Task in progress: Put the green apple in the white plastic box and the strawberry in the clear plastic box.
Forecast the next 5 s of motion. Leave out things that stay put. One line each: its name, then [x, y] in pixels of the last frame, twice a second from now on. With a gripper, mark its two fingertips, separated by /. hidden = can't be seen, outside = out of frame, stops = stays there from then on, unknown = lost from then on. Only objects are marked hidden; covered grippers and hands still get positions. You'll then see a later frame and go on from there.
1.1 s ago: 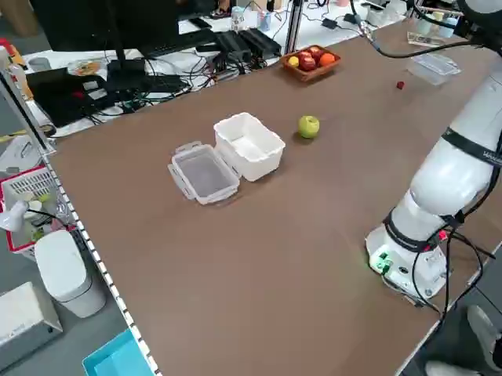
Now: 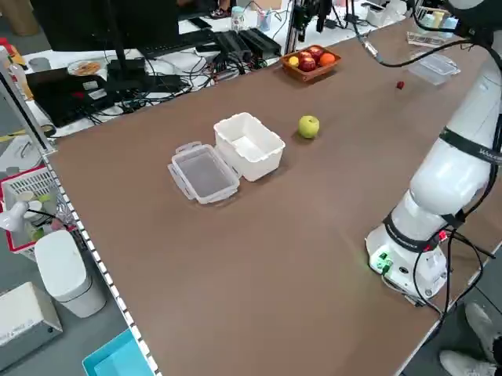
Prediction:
green apple: [309, 126] [309, 126] [309, 126] [310, 126] [309, 124] [304, 112] [283, 106] [262, 106] [259, 122] [256, 139] [252, 152]
left gripper: [301, 41]/[319, 31] [305, 88]/[321, 77] [305, 112]/[320, 102] [302, 122]/[318, 112] [299, 128]/[316, 118] [294, 119]/[312, 108] [273, 115]/[290, 103] [251, 111]/[269, 98] [249, 104]/[267, 93] [247, 98]/[265, 88] [249, 82]/[267, 73]
right gripper: outside [416, 33]/[431, 32] [412, 47]/[427, 45] [405, 69]/[419, 68] [399, 88]/[413, 86] [399, 91]/[413, 88] [399, 90]/[411, 87] [398, 88]/[410, 85] [399, 87]/[408, 85] [399, 87]/[406, 85] [403, 82]/[408, 81]

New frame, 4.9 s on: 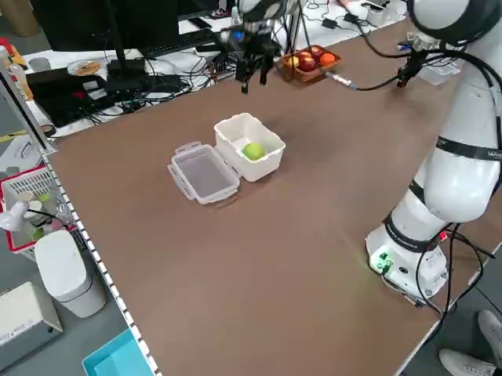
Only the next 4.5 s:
small red strawberry: [402, 84] [420, 65] [429, 58] [432, 59] [431, 63] [429, 67] [427, 71] stops
left gripper: [245, 92]/[263, 84] [264, 40]/[282, 32] outside outside outside outside outside outside outside outside
right gripper: [399, 86]/[405, 85] [417, 67]/[423, 66] [427, 60]/[433, 58] [430, 61]/[435, 59] [430, 63]/[435, 60] [431, 61]/[437, 58] [432, 59]/[439, 56] outside outside outside

